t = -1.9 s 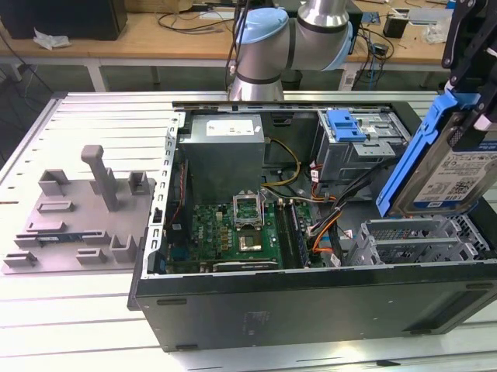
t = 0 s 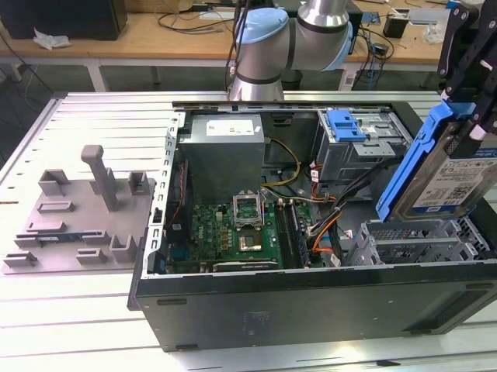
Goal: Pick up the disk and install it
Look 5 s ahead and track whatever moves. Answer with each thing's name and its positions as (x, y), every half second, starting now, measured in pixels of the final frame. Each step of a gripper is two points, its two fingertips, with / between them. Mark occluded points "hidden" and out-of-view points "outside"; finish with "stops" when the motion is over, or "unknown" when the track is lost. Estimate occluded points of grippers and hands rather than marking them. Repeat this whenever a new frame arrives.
hard disk in blue caddy: (455, 166) (453, 166) (452, 167) (451, 169) (450, 170) (449, 172) (449, 173) (448, 174) (447, 175) stops
gripper: (440, 132)/(455, 150) (438, 132)/(453, 151) (437, 133)/(451, 152) (436, 135)/(450, 154) (436, 136)/(449, 155) (435, 138)/(448, 156) (434, 140)/(447, 158) (432, 140)/(446, 159) (431, 142)/(444, 160) stops

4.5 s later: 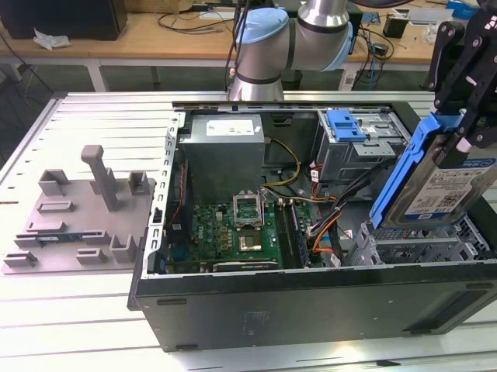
hard disk in blue caddy: (446, 177) (445, 178) (445, 180) (445, 181) (445, 183) (444, 184) (443, 186) (442, 187) (441, 189) (440, 191) (437, 195)
gripper: (430, 143)/(443, 161) (429, 144)/(442, 163) (429, 146)/(442, 164) (429, 148)/(442, 166) (429, 149)/(442, 168) (428, 150)/(442, 169) (428, 152)/(441, 171) (428, 154)/(441, 173) (427, 156)/(439, 175) (425, 159)/(438, 178) (423, 162)/(436, 181)

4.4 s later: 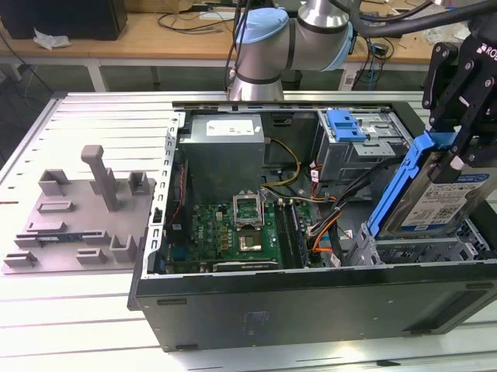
hard disk in blue caddy: (440, 191) (438, 194) (435, 198) (432, 201) (430, 205) (422, 217) (412, 232) (403, 246) (393, 261) stops
gripper: (425, 158)/(438, 177) (424, 161)/(436, 180) (422, 165)/(434, 184) (420, 168)/(432, 187) (418, 172)/(429, 191) (415, 176)/(427, 195) (413, 181)/(424, 199) (411, 184)/(422, 203) (409, 183)/(422, 206) stops

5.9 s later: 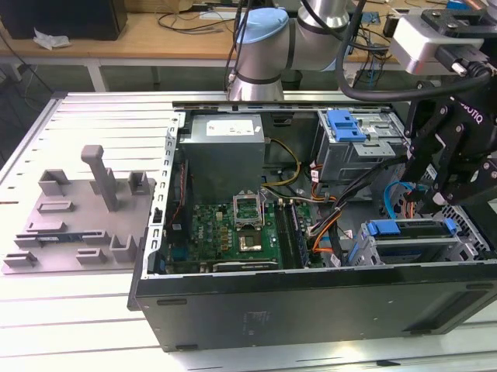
gripper: (408, 180)/(424, 209) (408, 182)/(425, 209) (403, 174)/(419, 199) (401, 169)/(416, 193) (407, 168)/(422, 192) (406, 163)/(421, 185) (407, 153)/(422, 173) (418, 155)/(434, 175) (428, 153)/(444, 172) (433, 153)/(451, 169) (439, 154)/(457, 169)

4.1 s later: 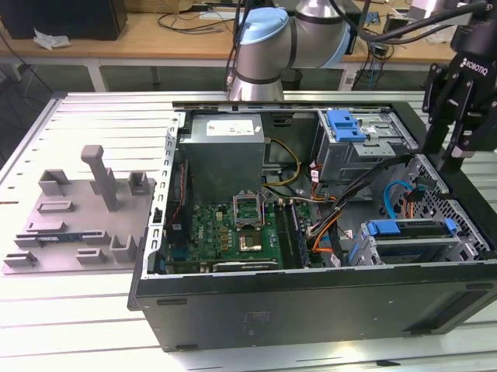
gripper: (429, 153)/(445, 170) (434, 153)/(452, 169) (440, 154)/(458, 170) (442, 159)/(459, 174) (442, 161)/(459, 174) (441, 162)/(457, 175) (438, 165)/(452, 178) (432, 165)/(445, 177) (431, 164)/(443, 176) (431, 166)/(440, 176) (436, 166)/(447, 174)

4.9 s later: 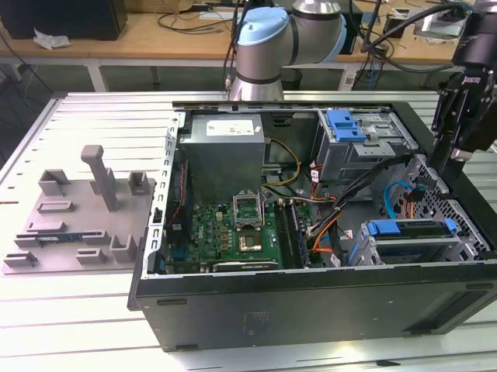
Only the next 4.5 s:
gripper: (437, 167)/(448, 176) (432, 165)/(443, 172) (429, 170)/(437, 176) (426, 172)/(433, 177) (424, 174)/(432, 180) (424, 176)/(432, 181) stops

